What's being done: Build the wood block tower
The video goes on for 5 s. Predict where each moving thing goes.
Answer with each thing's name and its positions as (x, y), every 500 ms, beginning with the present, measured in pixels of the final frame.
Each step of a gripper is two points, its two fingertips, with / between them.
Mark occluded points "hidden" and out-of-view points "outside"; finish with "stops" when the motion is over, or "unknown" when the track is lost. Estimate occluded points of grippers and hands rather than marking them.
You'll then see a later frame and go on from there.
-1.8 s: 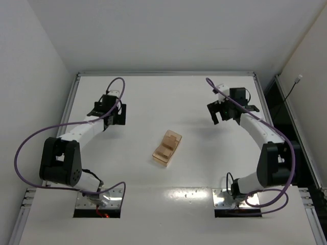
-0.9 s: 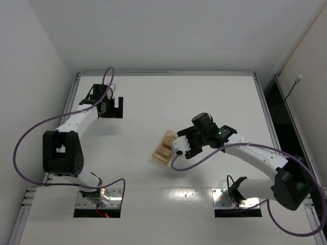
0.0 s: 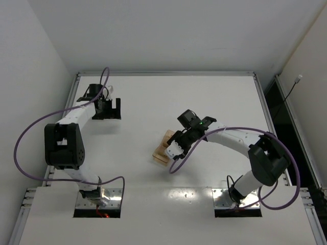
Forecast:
translucent amber plastic bin: (167, 148) (167, 148) (167, 148) (167, 146) (160, 132) (160, 139) (158, 135) (158, 134) (158, 137) (155, 135) (163, 114)
small wooden cube: (161, 153) (161, 153) (161, 153) (161, 150) (153, 133) (154, 139) (153, 135) (153, 133) (153, 138) hidden (158, 121)
small wooden cube: (167, 154) hidden hidden hidden (154, 136) (152, 142) (151, 136) (150, 134) (150, 139) hidden (155, 134)
small wooden cube: (173, 139) (173, 139) (173, 139) (172, 138) hidden (168, 145) (166, 142) (166, 141) (167, 145) hidden (177, 126)
small wooden cube: (167, 143) (167, 143) (167, 143) (167, 142) hidden (162, 144) (160, 139) (160, 137) (159, 141) hidden (173, 137)
small wooden cube: hidden hidden hidden hidden hidden (165, 146) (163, 142) (162, 141) (162, 145) hidden (195, 166)
robot's right gripper: (175, 151)/(170, 146) (176, 155)/(171, 150) (174, 154)/(172, 152) (174, 153)/(174, 153) (164, 140)/(164, 140) (160, 143)/(160, 143) (158, 138)/(158, 138) (158, 132)/(158, 132) (155, 133)/(155, 133) (149, 131)/(149, 131) (152, 118)/(152, 118)

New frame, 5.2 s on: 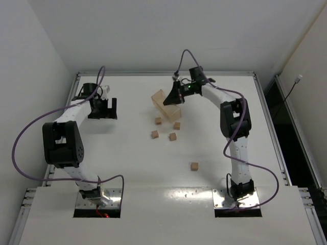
translucent amber plastic bin: (166, 106) (218, 90) (246, 94) (242, 94) stops
robot's left gripper: (102, 118)/(117, 118) (105, 117)/(120, 118) (106, 114)/(121, 115) (106, 113)/(121, 114) (118, 111)/(133, 116) (145, 114)/(159, 121) (147, 123)/(159, 128) (148, 133)/(159, 136) (153, 131)/(163, 133) (154, 134)/(161, 135) (155, 135)/(159, 136)
robot's right gripper: (164, 104)/(164, 104) (212, 90)/(212, 90) (239, 93)/(239, 93) (229, 92)/(238, 91) (210, 88)/(223, 82) (213, 98)/(225, 95) (214, 105)/(226, 102) (212, 105)/(224, 102) stops

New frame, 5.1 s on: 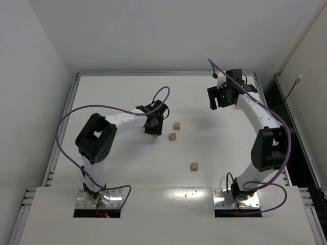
small wooden cube: (155, 133) hidden (161, 113) (157, 112) (157, 115) (158, 116) (158, 118) stops
robot's left gripper: (155, 134)/(159, 135) (163, 106)/(167, 107) (161, 114)/(165, 114) (157, 112)/(161, 112) (157, 117)/(161, 118) (158, 120)/(161, 120) (156, 120)/(164, 122) (156, 121)/(165, 122) (158, 122)/(164, 123) (159, 121)/(163, 122) (153, 121)/(168, 124)
robot's right gripper: (211, 107)/(222, 104) (210, 107)/(221, 104) (208, 108)/(218, 105) (207, 108)/(217, 105) stops

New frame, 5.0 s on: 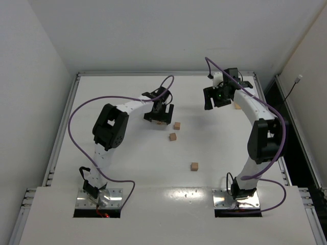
small wooden cube: (177, 126) (177, 126) (177, 126) (177, 126) (177, 126) (177, 126) (177, 126) (177, 126) (177, 121) (173, 114) (166, 111)
robot's left gripper: (153, 121)/(168, 124) (156, 114)/(171, 117) (139, 85)/(157, 86) (115, 96)/(132, 94) (114, 97)/(131, 95) (115, 97)/(131, 95) (116, 98)/(132, 96) stops
robot's right gripper: (205, 108)/(215, 106) (205, 108)/(215, 105) (196, 117)/(206, 109) (186, 125)/(189, 116) (182, 130)/(182, 121) (178, 128)/(179, 120) (177, 128)/(178, 121) (177, 129)/(177, 125) (178, 128)/(178, 125) (173, 109)/(173, 106) (166, 114)/(166, 110)

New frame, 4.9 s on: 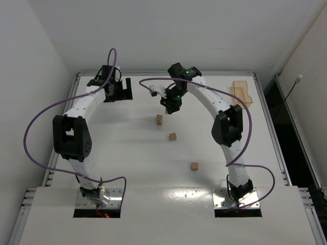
small wooden cube: (168, 111) (162, 113) (160, 115) stops
robot's right gripper: (168, 113)/(168, 109) (162, 115)/(162, 112) (160, 117)/(160, 114) stops

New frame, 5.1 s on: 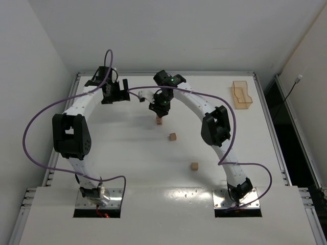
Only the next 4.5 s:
robot's right gripper: (159, 116)/(159, 113) (159, 116)/(159, 113) (159, 117)/(159, 113) (159, 116)/(159, 113) (159, 117)/(159, 114) (159, 117)/(159, 113) (158, 120)/(158, 112) (158, 125)/(158, 111) (160, 111)/(161, 97) (175, 132)/(179, 124)

